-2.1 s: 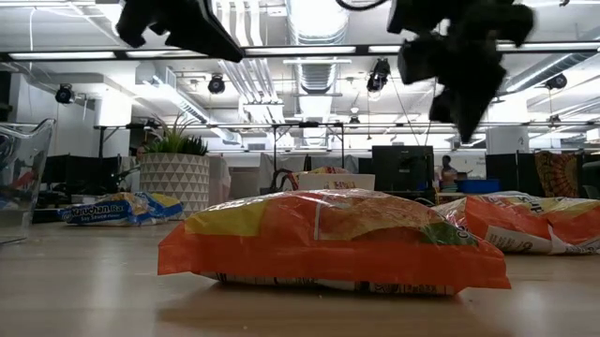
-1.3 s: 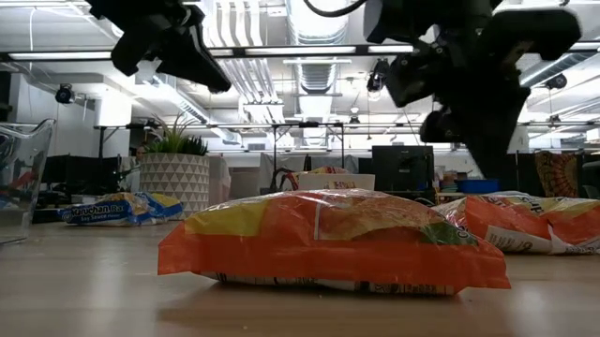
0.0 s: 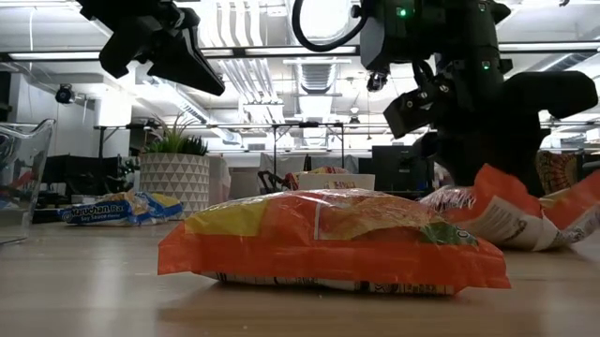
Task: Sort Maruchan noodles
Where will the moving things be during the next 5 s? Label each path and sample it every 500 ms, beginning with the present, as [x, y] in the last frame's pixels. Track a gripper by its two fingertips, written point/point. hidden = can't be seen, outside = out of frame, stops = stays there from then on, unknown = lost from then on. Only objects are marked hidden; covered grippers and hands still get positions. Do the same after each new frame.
orange ramen packet: [521, 212] [525, 171] [528, 130] hidden hidden hidden hidden hidden hidden hidden hidden
robot's left gripper: [222, 90]/[222, 90] [222, 90]/[222, 90] [222, 90]/[222, 90] [220, 94]/[220, 94] [219, 96]/[219, 96] [219, 96]/[219, 96] [219, 96]/[219, 96] [219, 96]/[219, 96] [219, 96]/[219, 96] [215, 100]/[215, 100] [215, 100]/[215, 100]
robot's right gripper: [509, 207]/[486, 210] [498, 195]/[495, 196] [503, 130]/[502, 131] outside outside outside outside outside outside outside outside

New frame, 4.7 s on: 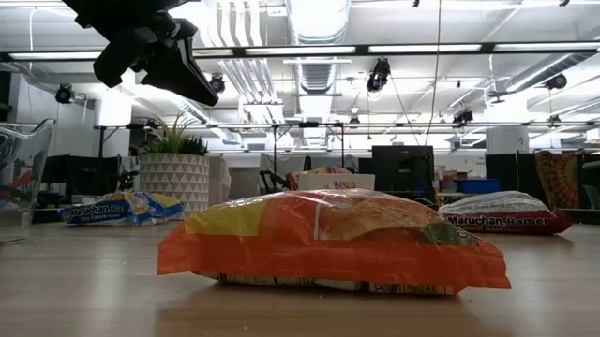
robot's right gripper: outside outside outside outside outside [538, 98]/[538, 98] [498, 110]/[500, 112] [468, 116]/[483, 121] [468, 167]/[471, 161] [466, 201]/[462, 189] [463, 220]/[458, 208]

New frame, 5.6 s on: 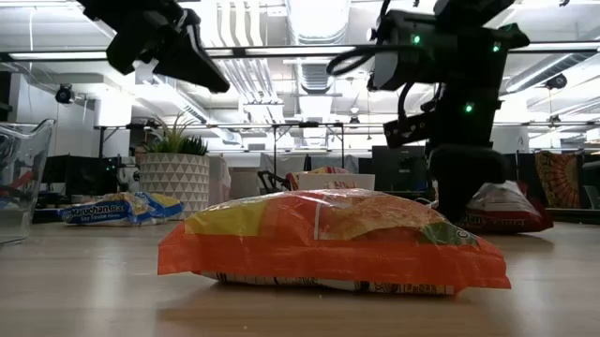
dark red ramen packet: [487, 209] [432, 108] [387, 28] hidden hidden hidden hidden [339, 26] [340, 45] [341, 58] [341, 59]
robot's left gripper: [227, 87]/[227, 87] [243, 65]/[243, 65] outside outside outside outside outside outside [314, 56]/[315, 53] stops
robot's right gripper: [450, 220]/[450, 219] [398, 132]/[398, 133] outside outside outside outside outside outside outside [335, 21]/[333, 35] [333, 28]/[332, 41]

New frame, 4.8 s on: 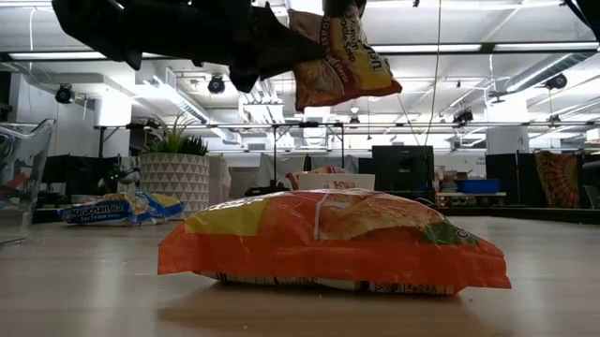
dark red ramen packet: [341, 59] [341, 60] [340, 61] [339, 62] [338, 62] [338, 63] [338, 75] [337, 90] [333, 140] [331, 168] [332, 168]
robot's left gripper: [317, 54]/[319, 51] [317, 55]/[318, 51] [316, 59]/[317, 57] [316, 59]/[317, 58] [315, 62]/[315, 61] [315, 61]/[316, 58] [294, 58]/[296, 48] [255, 24]/[252, 9] [240, 16]/[235, 1] [240, 22]/[237, 8] [241, 24]/[237, 10]
robot's right gripper: [333, 30]/[332, 43] [333, 31]/[333, 32] [327, 31]/[327, 33] outside/[329, 24] [331, 24]/[328, 52] [329, 59]/[326, 68] [336, 61]/[335, 63] [334, 91]/[334, 91] [328, 134]/[328, 134] [329, 169]/[328, 169] [326, 152]/[323, 153]

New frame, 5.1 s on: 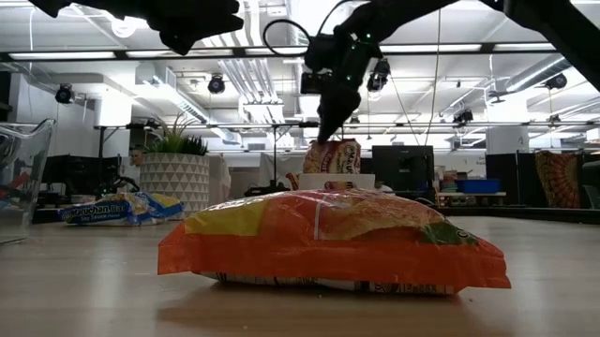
orange ramen packet: [333, 243] [333, 243] [333, 243] [333, 243] [333, 243] [333, 243] [333, 243] [333, 243] [334, 242] [341, 236] [349, 231]
robot's left gripper: [241, 24]/[237, 10] [241, 24]/[237, 10] [241, 25]/[237, 11] [241, 25]/[237, 11] [241, 25]/[237, 11] [240, 28]/[237, 13] [241, 24]/[237, 8] [255, 45]/[253, 26] [285, 110]/[280, 96] [318, 175]/[315, 172] [335, 194]/[335, 194]
robot's right gripper: [324, 145]/[322, 147] [320, 165]/[320, 165] [315, 158]/[315, 158] [317, 146]/[316, 146] [321, 124]/[322, 125] [339, 47]/[338, 48] outside [357, 6]/[357, 6] outside outside outside

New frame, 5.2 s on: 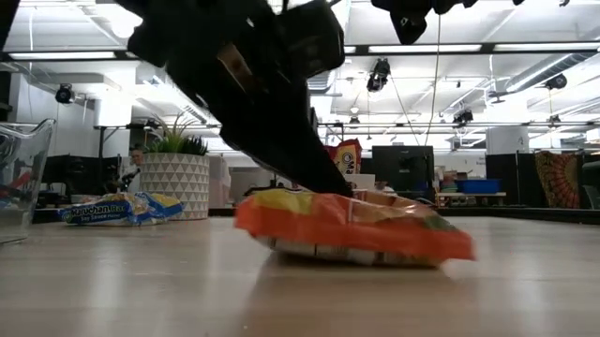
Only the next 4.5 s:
orange ramen packet: [352, 228] [327, 225] [312, 223] [312, 223] [313, 223] [314, 224] [313, 221] [311, 217] [307, 212] [302, 209]
robot's left gripper: [335, 207]/[335, 207] [298, 161]/[298, 161] [268, 174]/[268, 174] [261, 175]/[261, 175] [259, 188]/[259, 188] [269, 218]/[269, 218] [265, 225]/[265, 225] stops
robot's right gripper: outside [387, 67]/[387, 68] [388, 135]/[388, 136] [376, 155]/[384, 171] [346, 164]/[362, 195] [331, 177]/[349, 211] [308, 165]/[320, 208] [306, 155]/[310, 199] [303, 158]/[303, 182] [303, 170]/[303, 172]

